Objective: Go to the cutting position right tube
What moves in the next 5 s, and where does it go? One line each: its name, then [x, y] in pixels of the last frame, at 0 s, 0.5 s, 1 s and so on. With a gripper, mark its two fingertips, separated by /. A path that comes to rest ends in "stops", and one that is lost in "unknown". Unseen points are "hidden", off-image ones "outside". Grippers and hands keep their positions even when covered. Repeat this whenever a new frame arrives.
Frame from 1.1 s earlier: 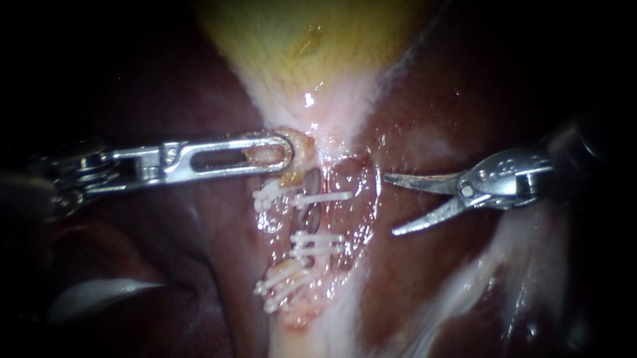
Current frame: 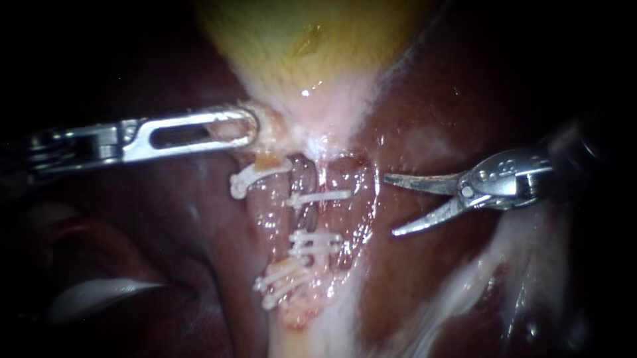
cut duct stump with white clip: [254, 140] [241, 127] stops
thin pink tube with white clips: [321, 215] [316, 208] [316, 208] [317, 209] [317, 209] [317, 209] [315, 209] [310, 211] [302, 211] [294, 208] [285, 205]
left gripper: [258, 124]/[256, 130] [235, 112]/[233, 118] [236, 115]/[235, 121] stops
right gripper: [384, 178]/[392, 233] [380, 178]/[388, 234] [366, 176]/[362, 230] [353, 197]/[348, 245] [341, 204]/[334, 240] [334, 203]/[325, 234] [323, 207]/[311, 231] [308, 210]/[299, 234] [286, 210]/[284, 237] [259, 206]/[265, 238] [239, 201]/[246, 234]

